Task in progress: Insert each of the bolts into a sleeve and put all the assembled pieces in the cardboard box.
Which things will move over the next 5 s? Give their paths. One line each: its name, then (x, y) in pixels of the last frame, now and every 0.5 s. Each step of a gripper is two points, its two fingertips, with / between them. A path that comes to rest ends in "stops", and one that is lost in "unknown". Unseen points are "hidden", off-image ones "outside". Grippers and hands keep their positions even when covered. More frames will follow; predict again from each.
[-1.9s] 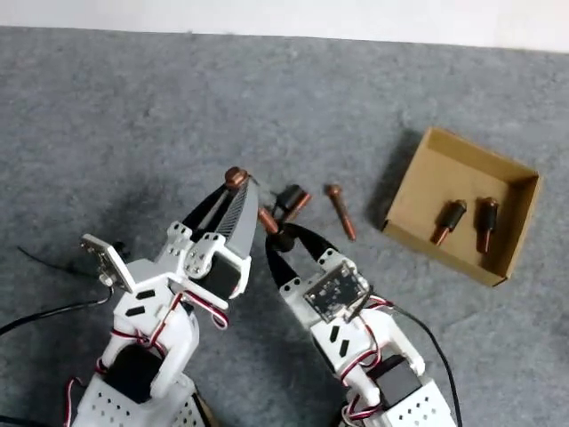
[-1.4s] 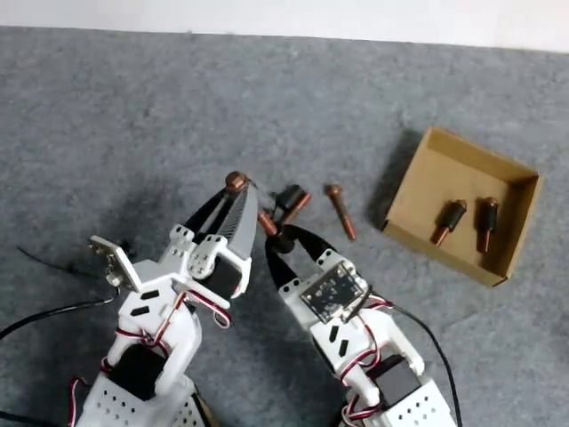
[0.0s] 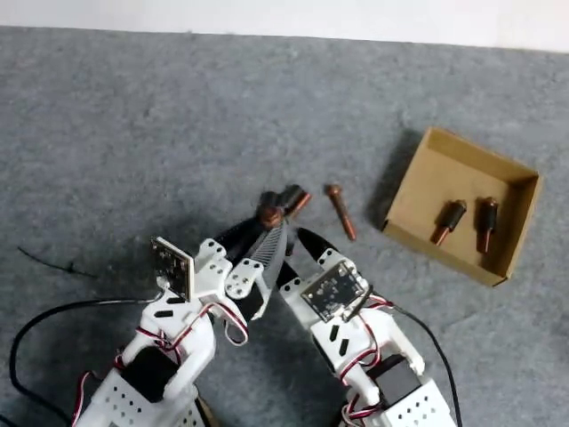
copper bolt: (284, 236) (303, 233) (369, 210) hidden hidden hidden hidden hidden (442, 211) stops
black sleeve: (285, 242) (300, 230) (368, 206) hidden hidden hidden hidden hidden (449, 206) stops
black sleeve: (290, 197) (290, 197) (290, 197) (290, 197) (290, 197) (290, 197) (290, 197) (290, 197) (290, 197) hidden (271, 197)
black sleeve: (267, 205) (267, 205) (267, 205) (267, 205) (267, 205) (267, 205) (267, 205) (267, 205) (267, 205) (265, 205) (244, 202)
left gripper: (263, 216)/(284, 220) (244, 211)/(311, 226) (193, 188)/(234, 175) (187, 187)/(215, 179) (181, 186)/(197, 183) (177, 185)/(182, 186) (173, 185)/(178, 186) (154, 185)/(159, 185) (134, 184)/(140, 185) stops
right gripper: (269, 239)/(288, 226) (290, 230)/(313, 218) (357, 204)/(380, 201) (386, 205)/(411, 204) (416, 206)/(441, 207) (437, 203)/(464, 207) (412, 191)/(443, 193) (345, 194)/(375, 195) (278, 197)/(307, 197) (272, 197)/(304, 200) (264, 197)/(292, 200)

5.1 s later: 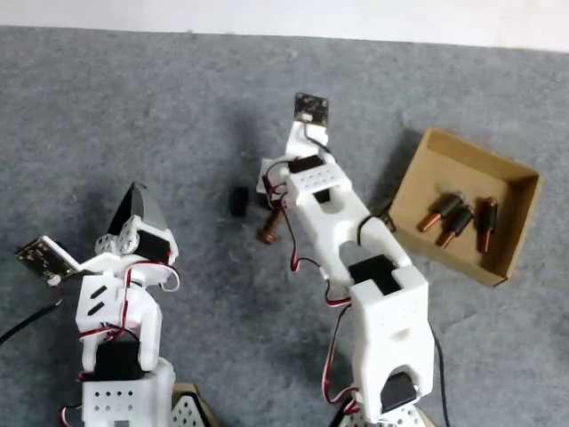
black sleeve: (271, 197) (280, 196) (289, 194) (296, 239) (296, 242) hidden hidden hidden hidden hidden (324, 240)
right gripper: (262, 197)/(289, 200) (273, 195)/(297, 197) (284, 192)/(304, 193) (321, 220)/(333, 219) (301, 236)/(322, 230) (286, 244)/(310, 232) (285, 247)/(307, 234) (287, 248)/(306, 236) (289, 248)/(308, 237) (292, 247)/(310, 237) (305, 244)/(325, 234)

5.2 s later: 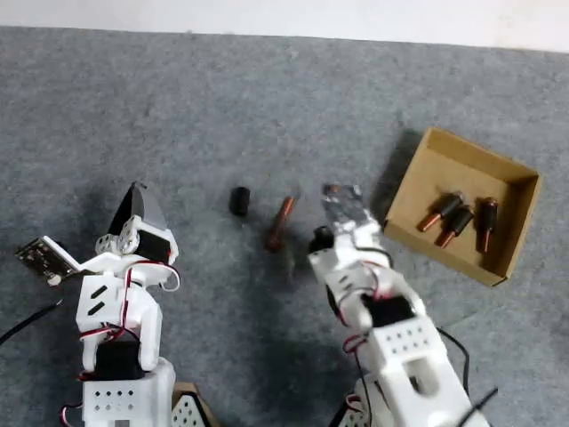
copper bolt: (280, 223) (280, 223) hidden hidden hidden (264, 216) (263, 216) (263, 216) (263, 216) (264, 216) (250, 217)
black sleeve: (324, 240) (344, 244) (358, 243) stops
left gripper: (133, 182)/(140, 183) (190, 183)/(196, 184) (260, 205)/(269, 206) (272, 224)/(293, 228) (257, 215)/(284, 219) (252, 214)/(275, 220) (248, 213)/(269, 222) (250, 211)/(269, 223) (251, 211)/(269, 225) (254, 214)/(265, 224) (236, 215)/(244, 226)
right gripper: (313, 242)/(333, 233) (333, 243)/(355, 236) (347, 242)/(369, 236) stops

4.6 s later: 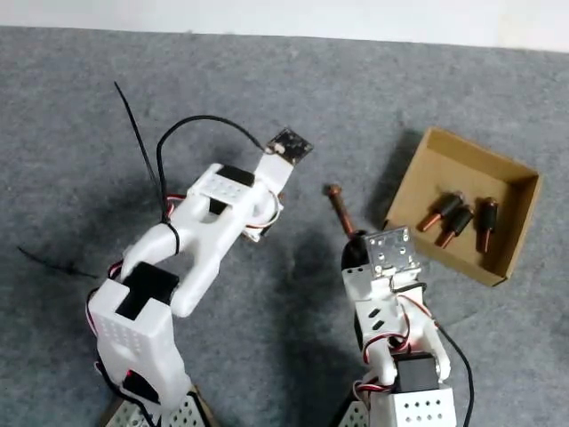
copper bolt: (264, 216) (246, 217) (191, 237) (192, 216) stops
left gripper: (254, 214)/(264, 224) (232, 215)/(239, 227) (175, 230)/(175, 243) (166, 210)/(185, 233) (167, 217)/(186, 224) (167, 224)/(186, 215) (167, 229)/(186, 209) (168, 231)/(183, 208) (167, 233)/(179, 208) (164, 232)/(172, 211) (163, 231)/(168, 214)

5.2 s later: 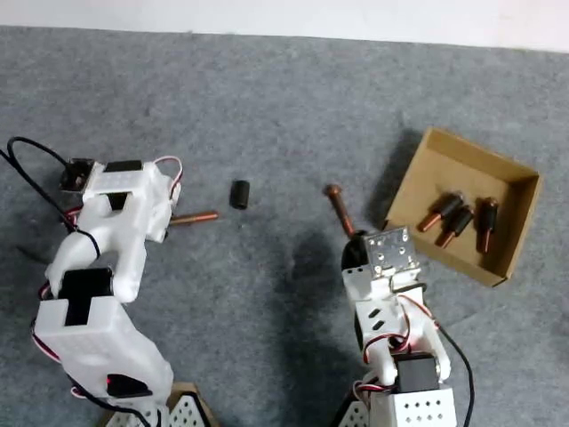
copper bolt: (189, 219) (185, 225) (191, 217) (214, 191) (271, 196) (254, 227) (247, 216) (251, 222) (256, 224) (273, 241) (293, 251)
black sleeve: (358, 243) (358, 243) (355, 244) (336, 247) (304, 247) (297, 244) (293, 246) (292, 249) (291, 251) (289, 253) (293, 251)
left gripper: (164, 230)/(168, 214) (160, 235)/(163, 219) (166, 224)/(170, 208) (190, 186)/(198, 175) (248, 178)/(262, 172) (230, 198)/(246, 196) (219, 190)/(238, 186) (224, 195)/(242, 190) (229, 200)/(247, 197) (248, 218)/(266, 218) (249, 239)/(300, 239)
right gripper: (347, 242)/(369, 236) (347, 242)/(369, 236) (344, 243)/(366, 236) (324, 248)/(344, 239) (293, 247)/(311, 235) (285, 245)/(303, 232) (280, 248)/(298, 234) (279, 250)/(296, 235) (277, 251)/(296, 237) (275, 254)/(295, 240) (280, 251)/(299, 236)

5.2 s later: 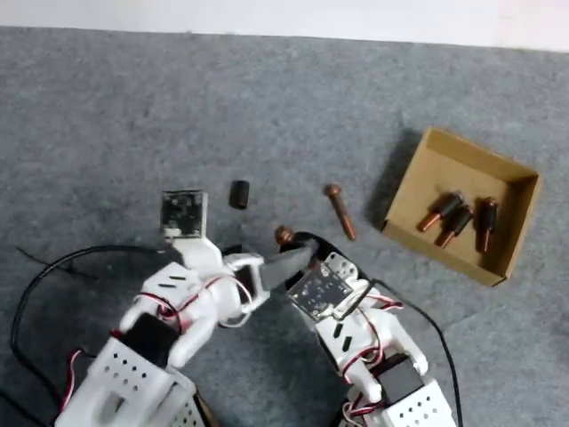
copper bolt: (442, 211) (442, 211) (442, 211) (442, 211) hidden hidden (454, 213) stops
copper bolt: (300, 252) (318, 238) (368, 225) (412, 208) (429, 184) hidden (434, 218) stops
black sleeve: (296, 248) (316, 235) (366, 222) (411, 205) (429, 179) hidden (436, 213) stops
left gripper: (242, 246)/(316, 245) (209, 218)/(269, 183) (196, 218)/(226, 204) (184, 220)/(191, 221) (182, 221)/(188, 221) (182, 218)/(188, 218) (182, 218)/(188, 218) (176, 214)/(183, 213) (171, 210)/(178, 208) stops
right gripper: (283, 248)/(301, 233) (300, 234)/(321, 222) (352, 220)/(374, 213) (398, 202)/(422, 201) (419, 185)/(442, 187) (401, 207)/(430, 208) (297, 188)/(328, 179) (268, 190)/(298, 184) (239, 193)/(269, 190) (226, 195)/(252, 194) (232, 196)/(254, 195)

